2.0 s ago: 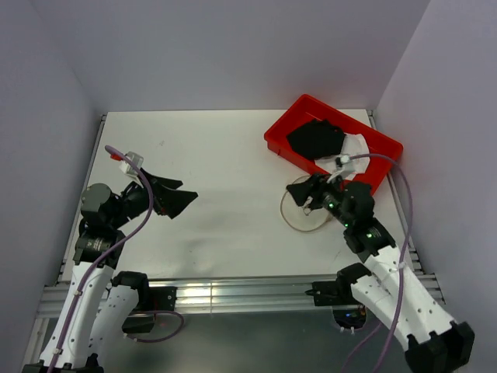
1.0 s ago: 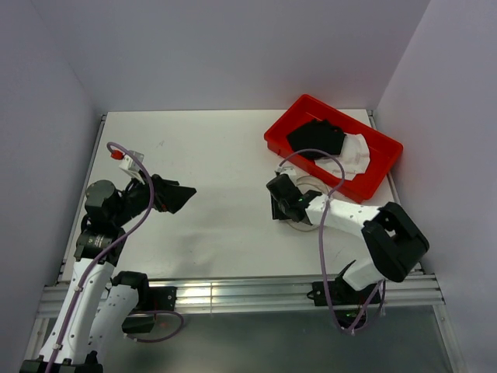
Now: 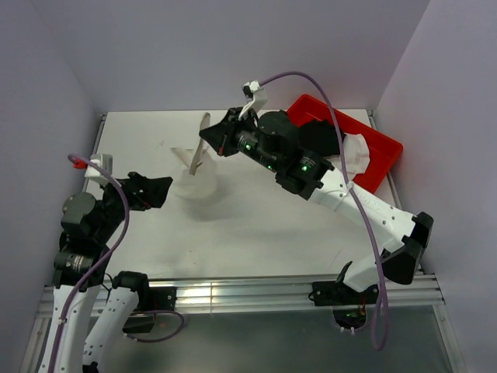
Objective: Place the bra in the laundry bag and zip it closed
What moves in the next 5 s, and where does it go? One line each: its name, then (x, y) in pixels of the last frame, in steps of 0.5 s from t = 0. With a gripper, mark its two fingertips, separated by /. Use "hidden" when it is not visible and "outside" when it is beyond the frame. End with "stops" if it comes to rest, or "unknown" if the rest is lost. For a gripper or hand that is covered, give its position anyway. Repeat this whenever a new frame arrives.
white mesh laundry bag: (194, 163) (177, 189) (189, 194) (193, 190) (194, 189) (181, 181) (189, 185) stops
black bra: (316, 139) (316, 139) (316, 139) (316, 139) (316, 139) (316, 139) (316, 139) (316, 139) (316, 140) (313, 148) (284, 214)
robot's left gripper: (146, 177)/(170, 177) (137, 185)/(162, 179) (153, 206)/(172, 195) (162, 224)/(175, 215) (167, 208)/(167, 208) (138, 202)/(148, 189) (151, 185)/(167, 172) (175, 185)/(195, 188) (176, 186)/(196, 190) (175, 186)/(195, 188) (197, 196)/(216, 197)
robot's right gripper: (201, 132)/(201, 132) (188, 152)/(188, 152) (209, 166)/(209, 166) (217, 158)/(217, 158) (219, 163)/(219, 163) (209, 157)/(209, 157) (271, 142)/(282, 146) (331, 142)/(341, 150) (337, 144)/(337, 144) (292, 143)/(292, 143) (288, 204)/(295, 204)

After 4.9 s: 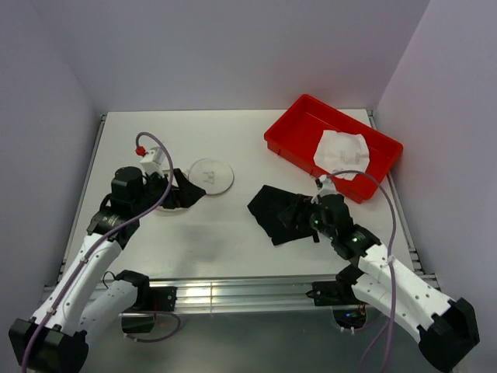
black bra: (284, 214) (284, 214) (284, 214) (289, 216) (289, 198) (275, 181) (269, 170) (272, 163) (277, 170) (255, 176) (243, 185)
robot's left gripper: (185, 191)/(204, 191) (245, 204)/(264, 210) (281, 198)/(296, 203) (296, 203)/(296, 203) (289, 185)/(289, 185) (275, 162)/(275, 162) (256, 125)/(256, 125) (260, 126)/(260, 126) (269, 135)/(269, 135) (238, 148)/(238, 148) (189, 185)/(202, 197)
robot's right gripper: (279, 214)/(294, 216) (308, 203)/(308, 203) (329, 197)/(329, 197) (323, 203)/(323, 203) (306, 202)/(315, 205) (289, 201)/(305, 195) (274, 214)/(285, 198) (258, 221)/(267, 202) (253, 197)/(267, 182) (272, 172)/(272, 172) (260, 155)/(260, 155)

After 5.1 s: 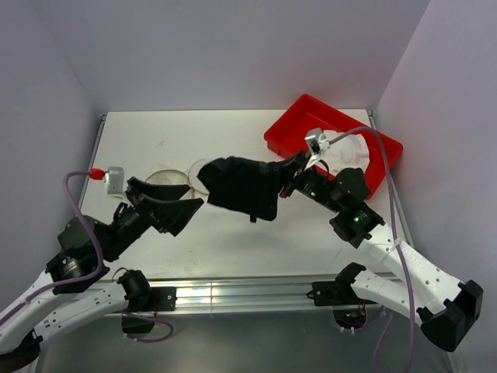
black bra: (241, 186) (247, 203) (251, 197) (250, 194) (250, 188) (249, 193) (248, 211) (245, 208) (237, 213) (230, 214) (229, 219)
robot's left gripper: (190, 185)/(203, 197) (221, 189)/(241, 200) (218, 203)/(237, 212) (236, 210)/(242, 213) (230, 190)/(230, 190) (229, 121)/(238, 121) (204, 154)/(224, 154) (220, 181)/(235, 188) (232, 186)/(232, 186) (223, 188)/(223, 188) (226, 194)/(226, 194)
robot's right gripper: (255, 166)/(255, 166) (261, 187)/(261, 187) (266, 182)/(266, 182) (265, 182)/(265, 182) (263, 185)/(263, 185) (255, 213)/(255, 213) (259, 211)/(259, 211) (257, 209)/(257, 209) (255, 212)/(255, 211) (273, 209)/(284, 182) (235, 202)/(241, 172)

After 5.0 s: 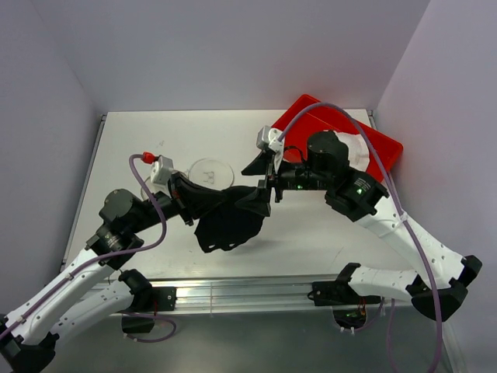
black bra: (229, 219) (226, 221) (224, 208) (234, 194) (238, 187) (235, 189) (234, 190) (229, 181) (215, 172) (201, 185) (198, 195)
robot's left gripper: (227, 194)/(227, 194) (229, 199)/(229, 199) (178, 155)/(200, 153) (132, 193)/(146, 182) (138, 195)/(146, 188) (139, 196)/(143, 192) (142, 193)/(143, 193) (168, 191)/(168, 191) (178, 191)/(178, 191) (174, 188)/(174, 188) (176, 184)/(176, 184)
robot's right gripper: (235, 203)/(241, 174) (229, 212)/(230, 197) (233, 194)/(233, 193) (244, 181)/(244, 181) (246, 179)/(247, 179) (245, 179)/(246, 178) (244, 179)/(245, 178) (244, 174)/(245, 174) (225, 158)/(226, 158) (206, 172)/(207, 172) (198, 191)/(198, 191)

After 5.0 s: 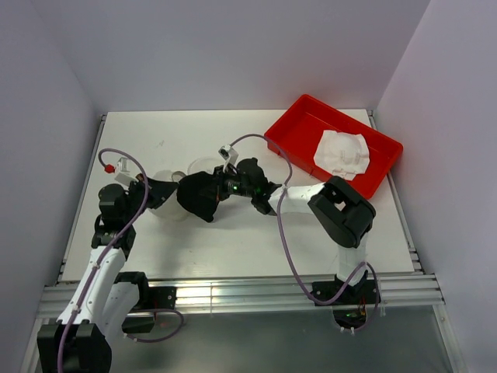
white mesh laundry bag: (185, 190) (177, 197) (185, 212) (211, 198) (230, 176) (243, 169) (251, 184) (254, 197) (241, 200) (241, 201) (237, 185)
black bra: (199, 195) (203, 187) (202, 212) (218, 197) (236, 176) (239, 167) (242, 189) (243, 206) (241, 205) (240, 206) (233, 196)
robot's left gripper: (177, 183)/(177, 183) (182, 182)/(182, 182) (202, 180)/(202, 180) (210, 194)/(210, 194) (227, 213)/(227, 213) (249, 216)/(249, 216) (232, 219)/(232, 219) (215, 226)/(215, 226) (210, 222)/(210, 222) (212, 222)/(212, 222) (203, 186)/(203, 186)
robot's right gripper: (198, 192)/(199, 192) (206, 181)/(206, 180) (191, 199)/(191, 198) (216, 189)/(217, 189) (242, 163)/(243, 163) (236, 147)/(237, 147) (252, 181)/(255, 182) (232, 194)/(256, 191) (278, 179)/(298, 186) (271, 183)/(283, 199) (264, 157)/(264, 157)

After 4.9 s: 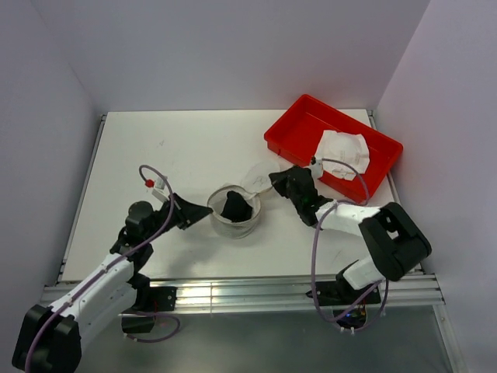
white mesh laundry bag: (242, 201) (219, 159) (189, 159) (170, 166) (178, 181) (185, 192) stops
black bra: (236, 207) (218, 177) (188, 175) (170, 179) (176, 189) (179, 196) (179, 196) (179, 196) (179, 196) (179, 196) hidden
white bra: (342, 155) (342, 155) (342, 155) (342, 155) (342, 155) (342, 155) (342, 155) (341, 155) (340, 133) (304, 166) (249, 235)
robot's left gripper: (210, 209)/(210, 209) (180, 157)/(180, 157) (172, 165)/(172, 165) (126, 182)/(127, 179) (124, 179)/(134, 164) (179, 169)/(194, 175) (195, 183)/(207, 196) (196, 184)/(207, 197) (196, 182)/(208, 194) (195, 180)/(208, 188) (216, 191)/(231, 194)
robot's right gripper: (271, 175)/(271, 175) (266, 124)/(266, 124) (230, 131)/(230, 131) (176, 139)/(176, 139) (177, 148)/(196, 145) (312, 108)/(329, 115) (341, 153)/(356, 161) (345, 154)/(345, 154) (364, 80)/(364, 80) (333, 72)/(333, 72) (276, 140)/(294, 144)

